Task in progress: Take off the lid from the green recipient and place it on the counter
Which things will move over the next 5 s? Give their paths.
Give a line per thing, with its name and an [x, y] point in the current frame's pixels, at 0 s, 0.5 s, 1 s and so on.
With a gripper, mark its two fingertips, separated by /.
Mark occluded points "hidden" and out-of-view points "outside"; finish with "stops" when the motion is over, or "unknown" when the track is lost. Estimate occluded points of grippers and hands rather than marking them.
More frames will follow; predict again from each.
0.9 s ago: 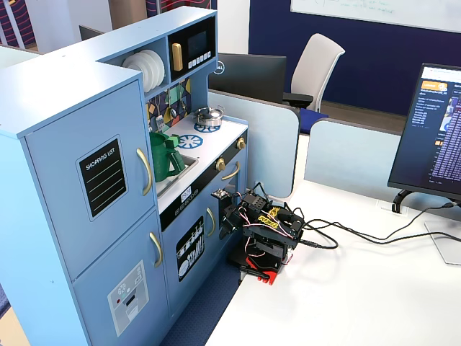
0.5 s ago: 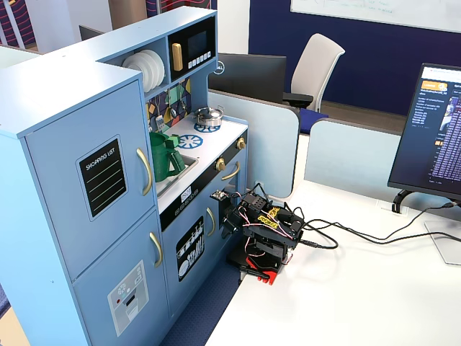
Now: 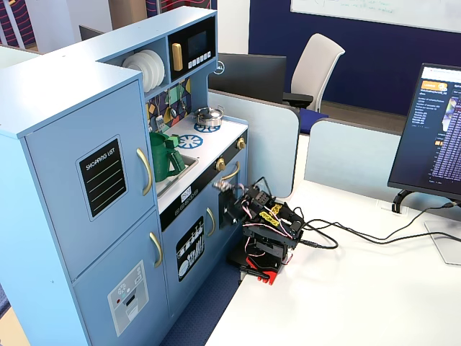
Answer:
green lid: [159, 139] [159, 139] [159, 139] [159, 139] [159, 139] [159, 139] [159, 139] [160, 139] [164, 133] [168, 127] [176, 129]
black robot gripper: [220, 228]/[223, 226] [205, 187]/[208, 184] [194, 174]/[201, 169] [183, 162]/[193, 154] [171, 150]/[186, 138] [163, 150]/[179, 138] [157, 146]/[172, 135] [160, 142]/[170, 135] [167, 135]/[175, 128] [174, 128]/[182, 121] [181, 129]/[190, 123]

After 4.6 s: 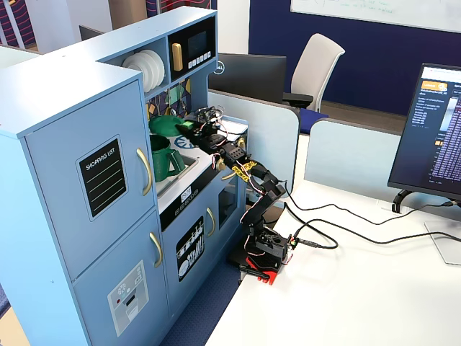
green lid: [169, 125] [177, 130] [185, 134] [193, 138] [191, 141] stops
black robot gripper: [175, 126]/[184, 119] [183, 130]/[192, 124] [190, 133]/[200, 129] [198, 137]/[207, 134] [196, 142]/[206, 138] [190, 147]/[207, 140] [189, 153]/[208, 143] [194, 164]/[211, 156] [205, 194]/[215, 189] [215, 224]/[220, 221] [221, 239]/[224, 236]

